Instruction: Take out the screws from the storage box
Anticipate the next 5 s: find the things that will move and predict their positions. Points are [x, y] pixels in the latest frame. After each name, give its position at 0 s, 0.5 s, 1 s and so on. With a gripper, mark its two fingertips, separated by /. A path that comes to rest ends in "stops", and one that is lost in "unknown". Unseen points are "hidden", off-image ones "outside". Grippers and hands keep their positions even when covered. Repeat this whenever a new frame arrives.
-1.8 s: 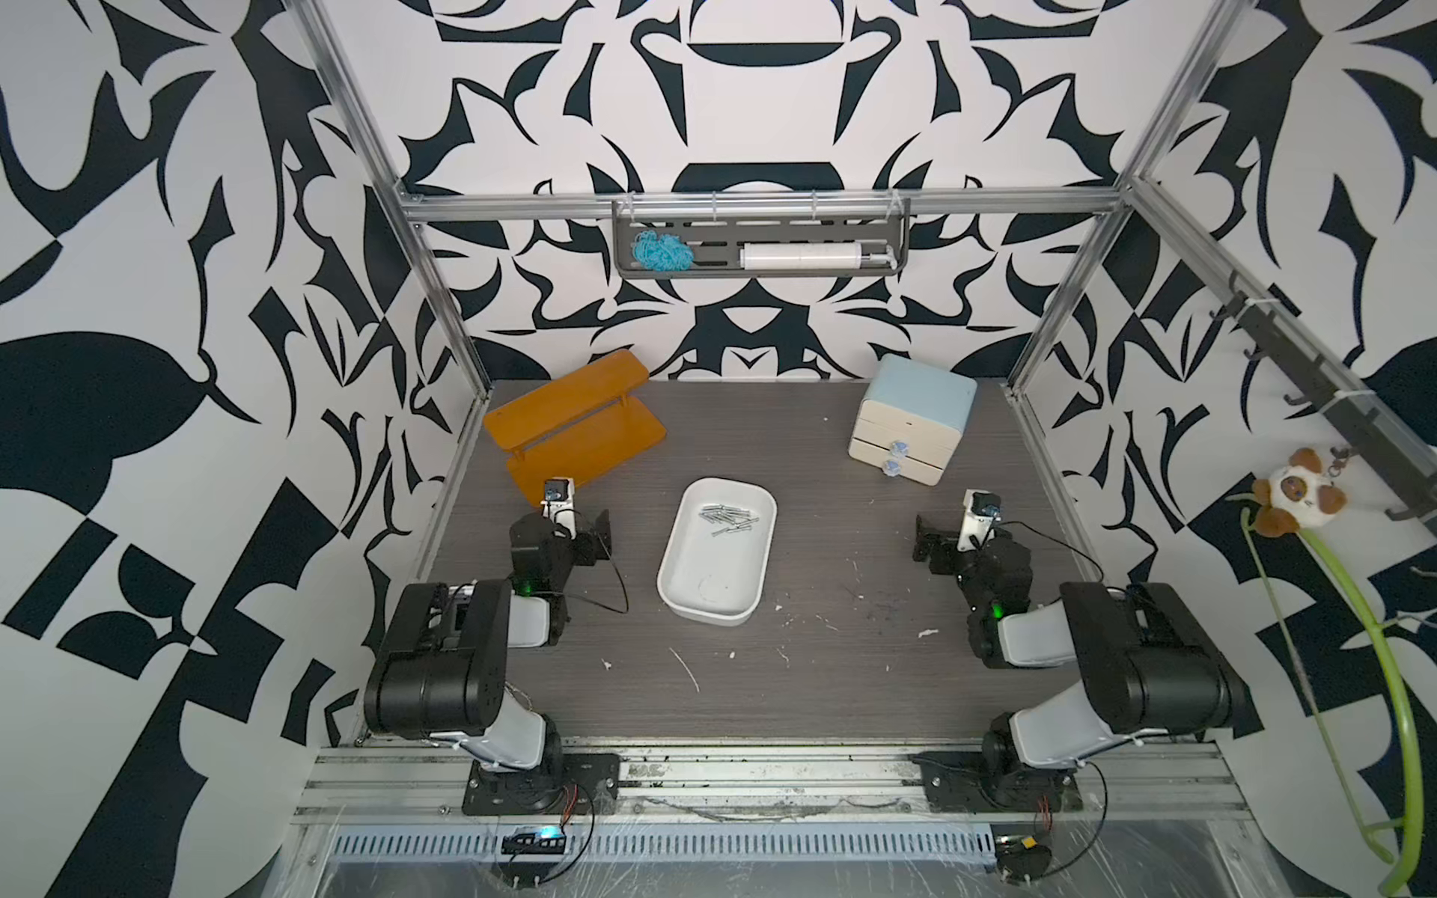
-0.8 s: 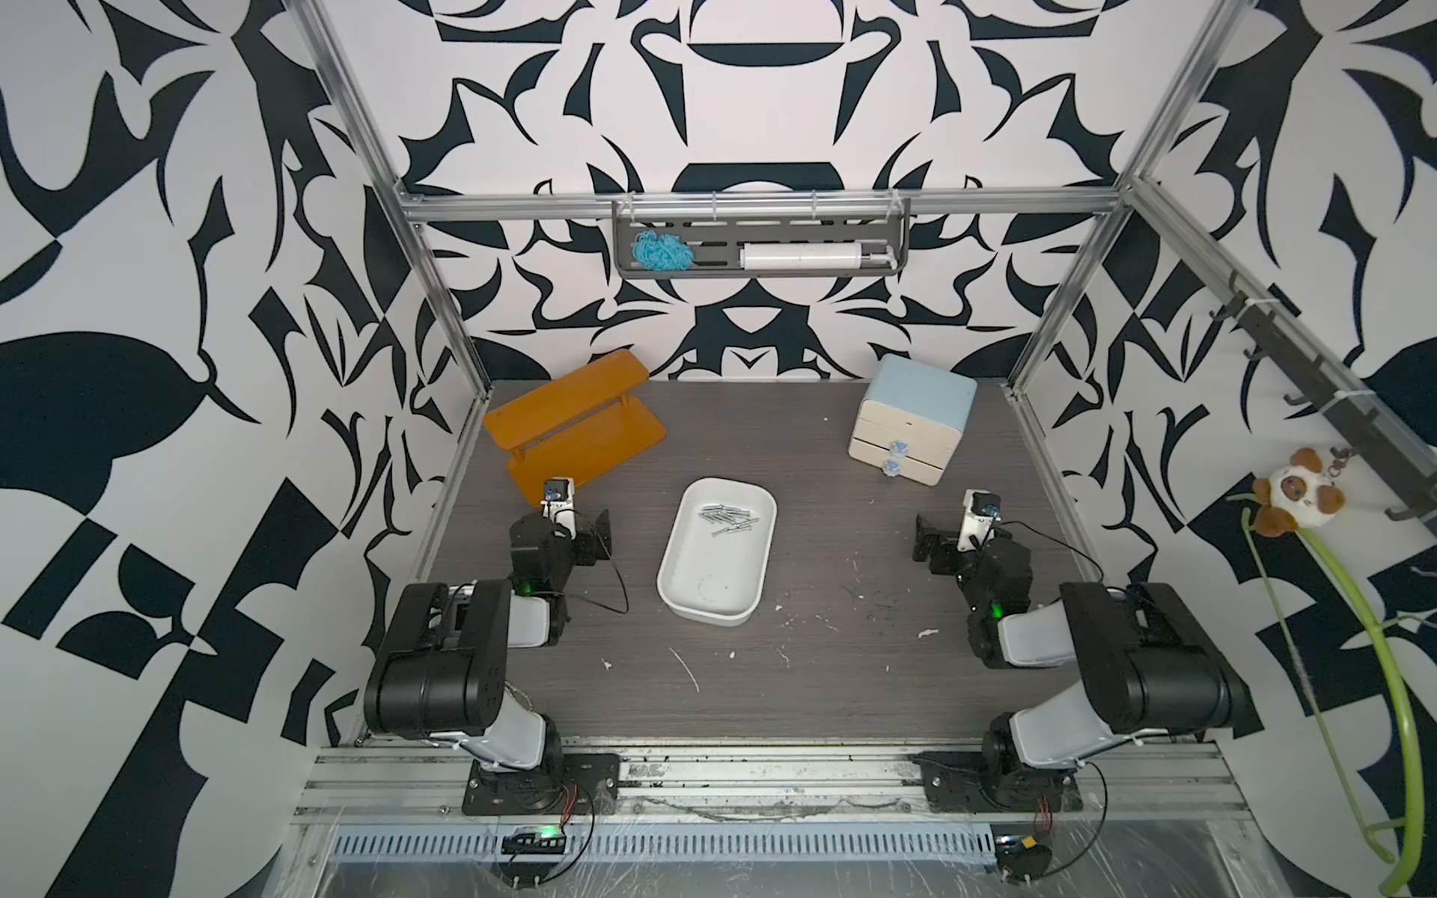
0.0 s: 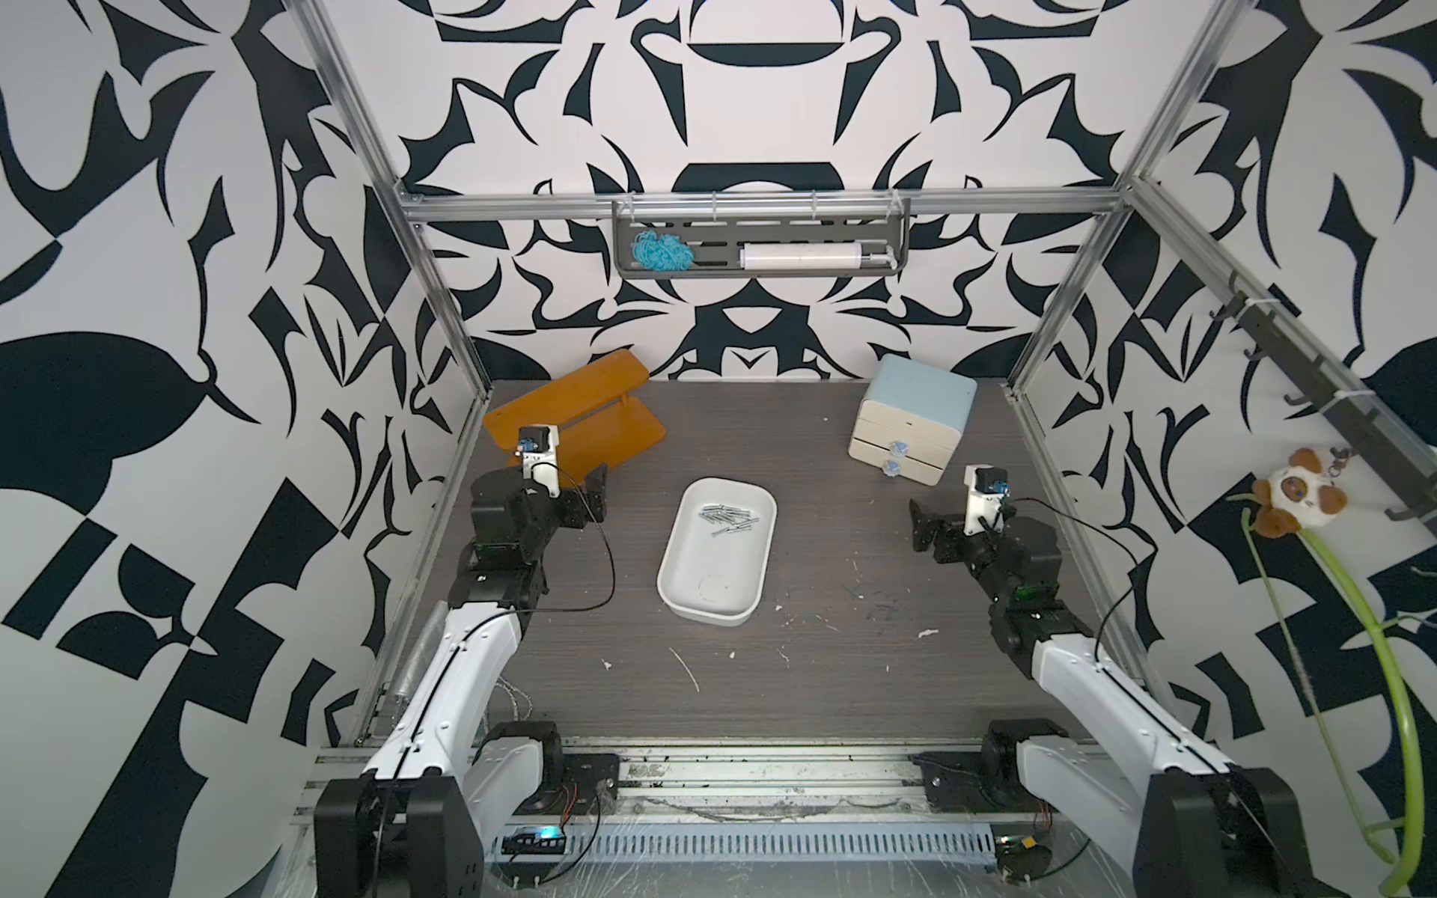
white plastic storage box: [716, 550] [716, 550] [716, 550] [716, 550] [716, 550] [716, 550] [716, 550] [716, 550] [726, 547] [760, 562] [770, 567]
small silver screw: [718, 519] [718, 519] hidden hidden hidden hidden hidden [718, 519] [718, 517] [749, 531] hidden
small silver screw: [725, 530] [725, 530] hidden hidden hidden hidden hidden [732, 525] [737, 525] [771, 540] [780, 554]
small silver screw: [732, 519] [732, 519] hidden hidden hidden hidden hidden [732, 519] [727, 519] [759, 533] hidden
small silver screw: [746, 521] [746, 521] hidden hidden hidden hidden hidden [746, 521] [749, 517] [779, 534] hidden
robot's left gripper: [544, 463]/[602, 467] [526, 515]/[577, 487] [545, 537]/[595, 509] [545, 546]/[597, 520] [550, 550]/[602, 527] [555, 550]/[606, 527] [617, 576]/[656, 556] [639, 573]/[671, 561] [679, 559]/[681, 558] [715, 575]/[717, 574] [718, 574]/[744, 571]
robot's right gripper: [912, 502]/[967, 496] [845, 506]/[881, 475] [756, 533]/[769, 502] [725, 556]/[729, 542] [715, 545]/[718, 536] [715, 550]/[722, 528] [709, 488]/[722, 464] [736, 477]/[753, 455] [751, 486]/[768, 465] [761, 507]/[775, 485] [775, 547]/[783, 525]

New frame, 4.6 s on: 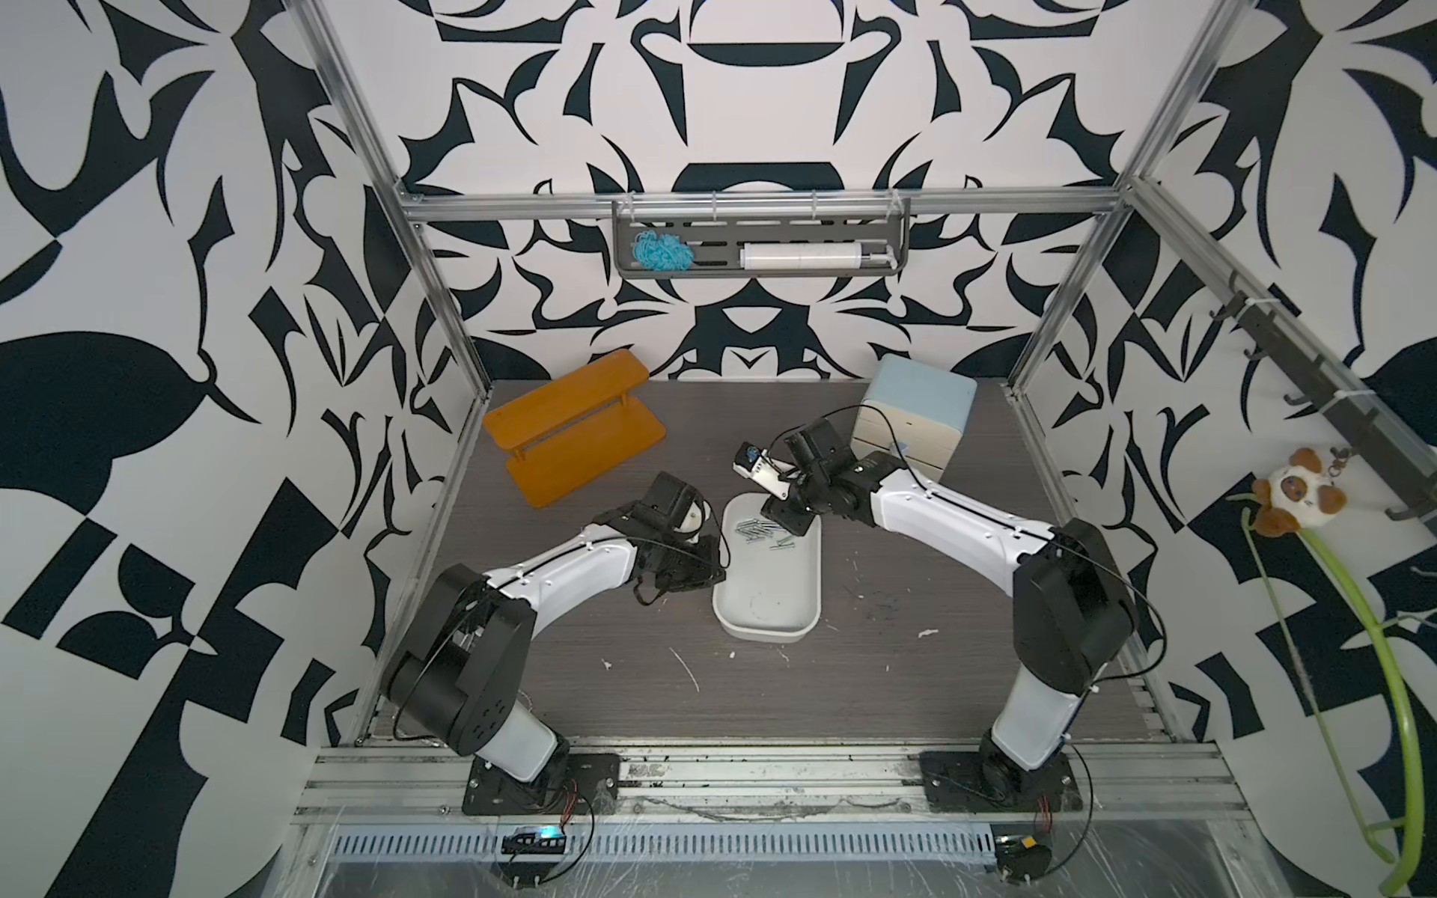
small silver screw: [779, 543] [780, 556] [781, 569] stops
robot's left gripper: [721, 576]/[723, 576] [716, 569]/[749, 564] [647, 523]/[692, 511] [618, 556]/[662, 535] stops
robot's right gripper: [764, 514]/[776, 492] [772, 548]/[781, 525] [767, 565]/[774, 544] [757, 556]/[764, 537] [751, 547]/[752, 544] [752, 547]/[752, 547] [750, 543]/[755, 531] [753, 549]/[758, 538] [758, 558]/[763, 551] [752, 544]/[752, 544] [752, 530]/[752, 530]

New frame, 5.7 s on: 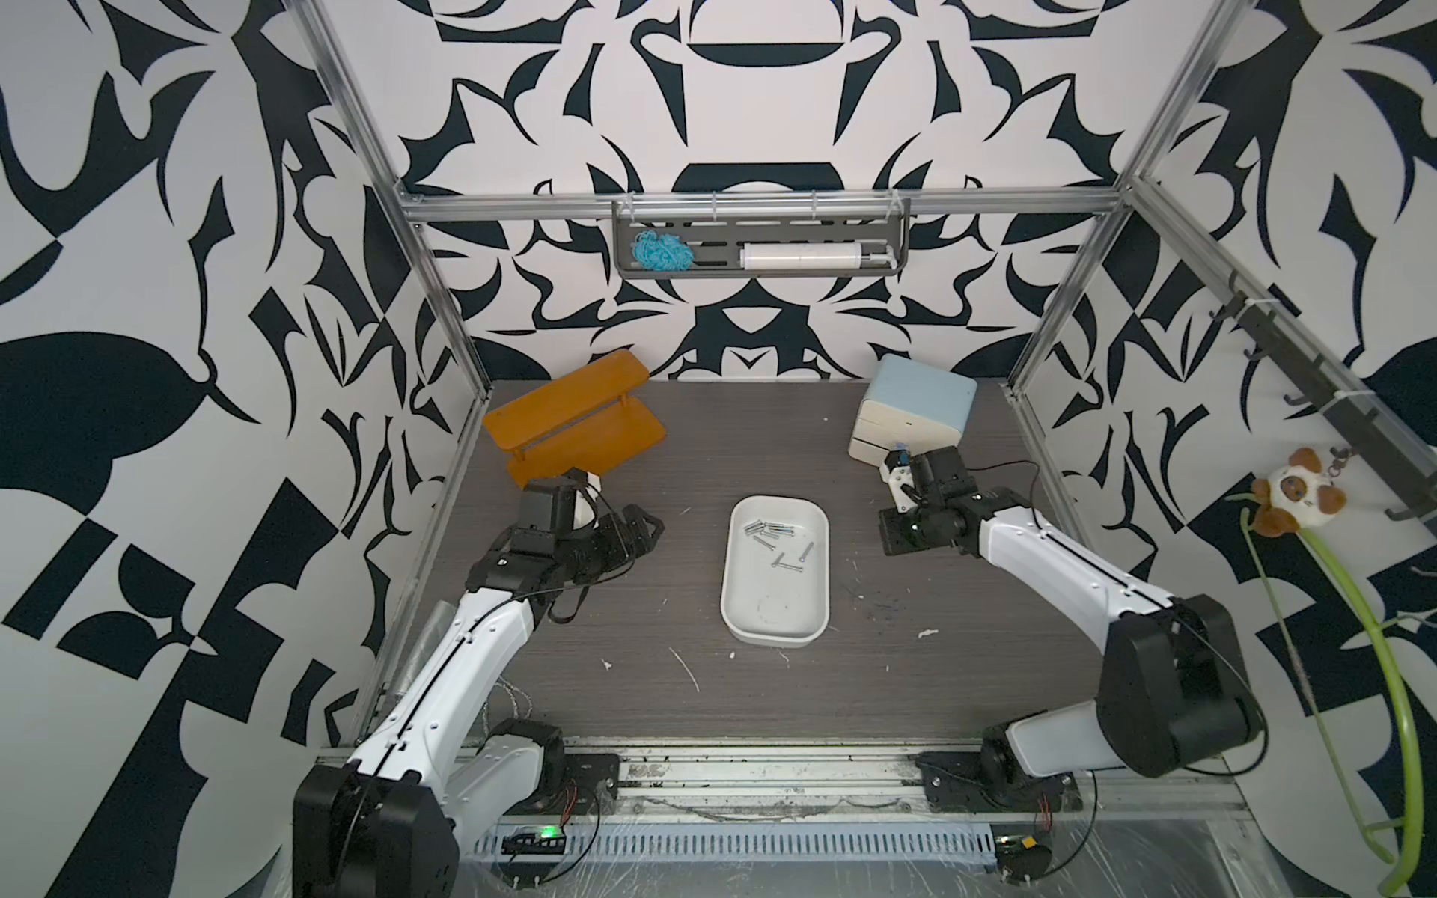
small silver screw: [788, 566] [788, 566] [788, 566] [788, 566] hidden hidden hidden hidden hidden [882, 559] [882, 559]
robot's right gripper: [886, 531]/[886, 531] [905, 557]/[908, 558] [876, 525]/[903, 518] [788, 551]/[796, 534] [788, 579]/[795, 564] [787, 572]/[788, 571] [784, 553]/[784, 553] [870, 514]/[871, 514] [878, 550]/[880, 549] [856, 524]/[869, 514] [795, 565]/[796, 549]

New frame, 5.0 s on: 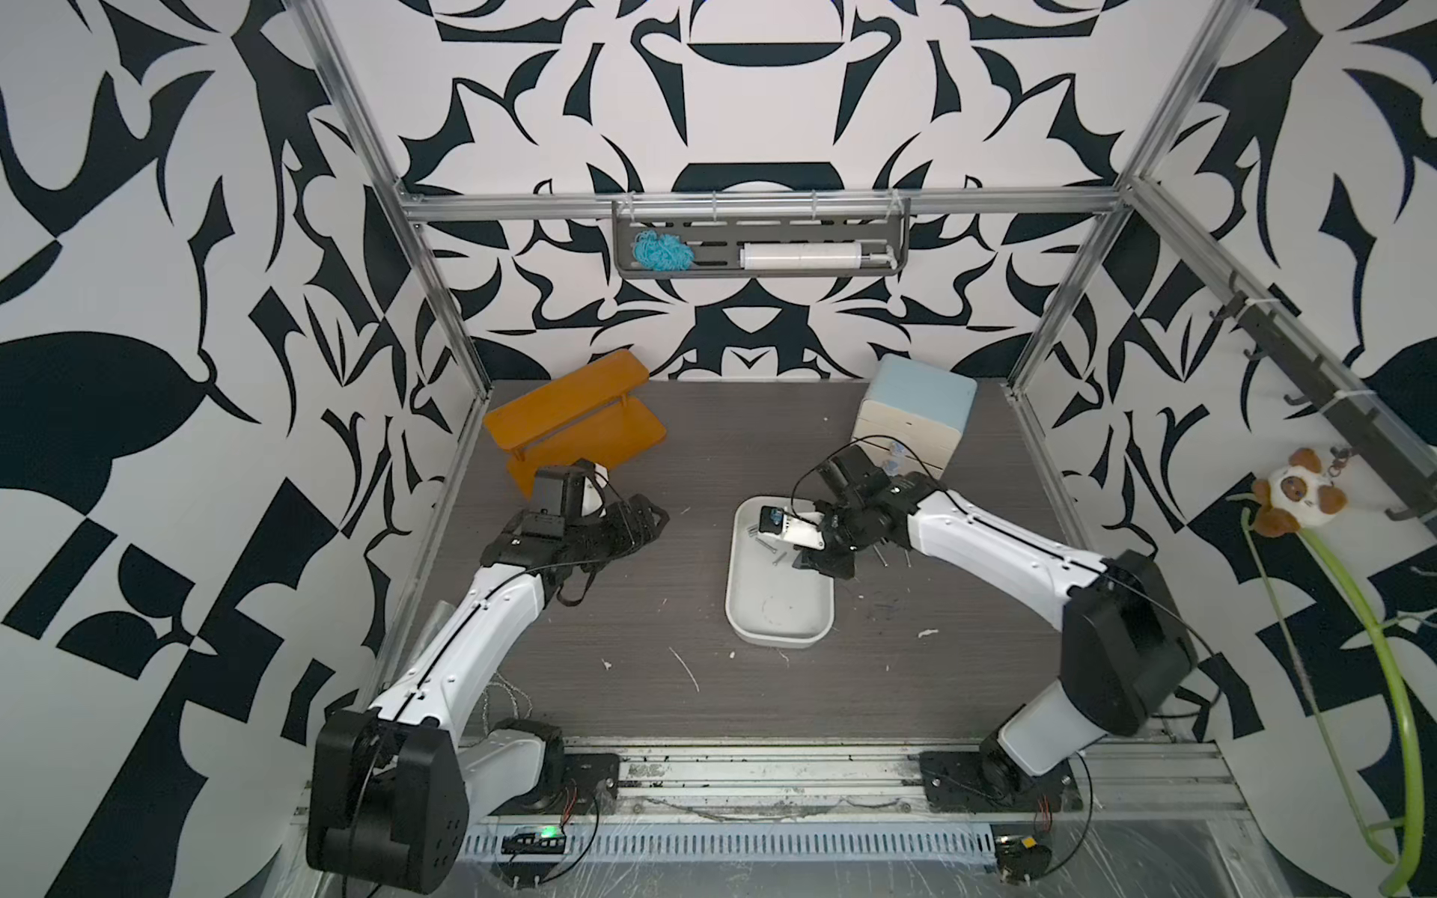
robot's left gripper: [626, 539]/[665, 516] [623, 536]/[663, 514] [607, 535]/[646, 510] stops
robot's right gripper: [797, 564]/[798, 548] [794, 578]/[791, 565] [781, 563]/[777, 550] [785, 573]/[782, 562] [782, 570]/[782, 570] [779, 563]/[779, 563] [789, 577]/[788, 560] [782, 565]/[782, 563] [782, 562]/[782, 562] [820, 515]/[820, 515] [883, 550]/[883, 550]

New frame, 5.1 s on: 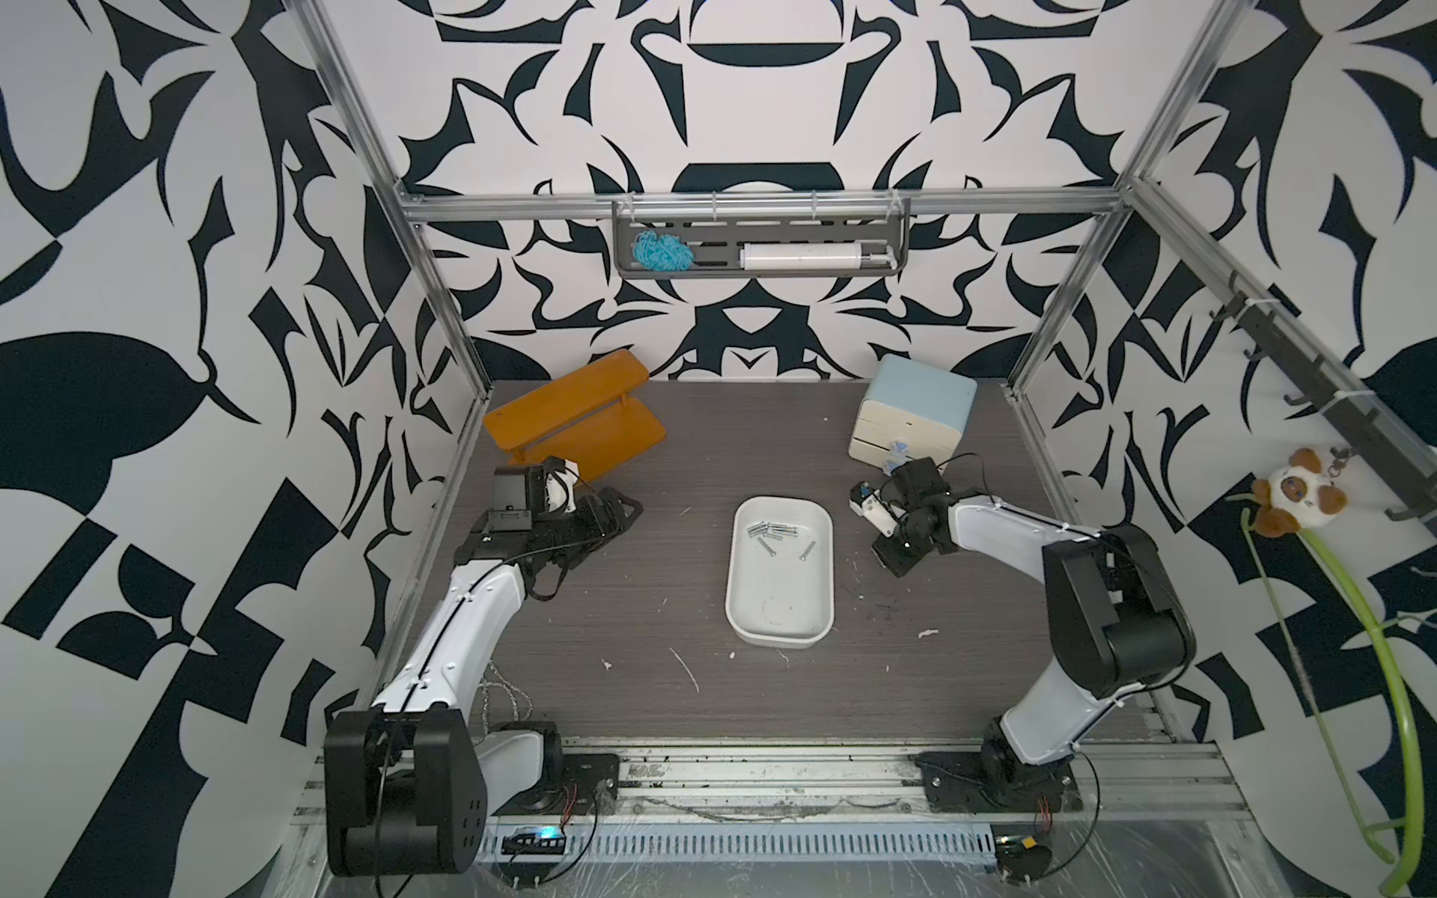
robot's left gripper: [604, 533]/[639, 508] [603, 534]/[638, 509] [603, 535]/[638, 510] [608, 534]/[641, 508] [614, 541]/[645, 513] [642, 506]/[680, 490] [778, 482]/[817, 498] [783, 524]/[813, 546] [793, 535]/[817, 556] [798, 540]/[817, 556] [804, 540]/[817, 552]
robot's right gripper: [886, 552]/[886, 552] [870, 544]/[907, 516] [818, 511]/[824, 482] [809, 517]/[808, 514] [807, 536]/[797, 525] [787, 517]/[779, 499] [887, 442]/[917, 429] [923, 454]/[965, 452] [916, 464]/[957, 464] stops

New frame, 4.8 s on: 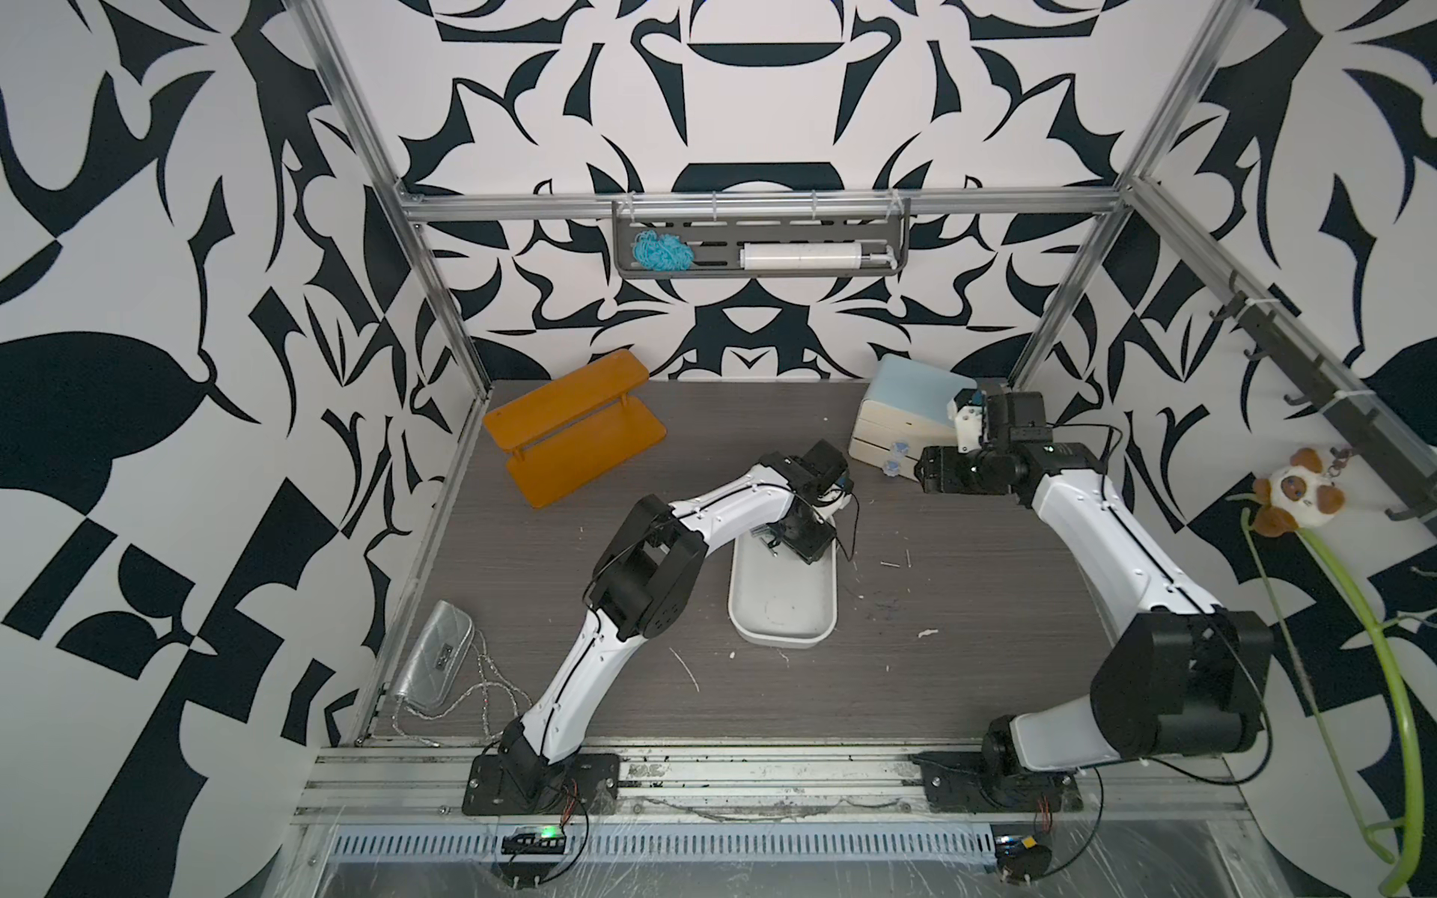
robot's left gripper: [800, 542]/[817, 556] [808, 549]/[809, 551] [799, 556]/[800, 557] [746, 493]/[747, 494] [680, 536]/[681, 536] [665, 544]/[669, 544] [657, 554]/[669, 552] [646, 534]/[669, 528] [625, 511]/[660, 501] [679, 481]/[707, 479] [765, 495]/[790, 498]
robot's right gripper: [915, 470]/[956, 470] [916, 469]/[957, 470] [916, 469]/[957, 470] [853, 479]/[887, 470] [772, 515]/[807, 513] [740, 563]/[769, 547] [761, 557]/[784, 544] [767, 555]/[779, 547] [771, 549]/[772, 548] [801, 491]/[802, 490] [900, 535]/[901, 535]

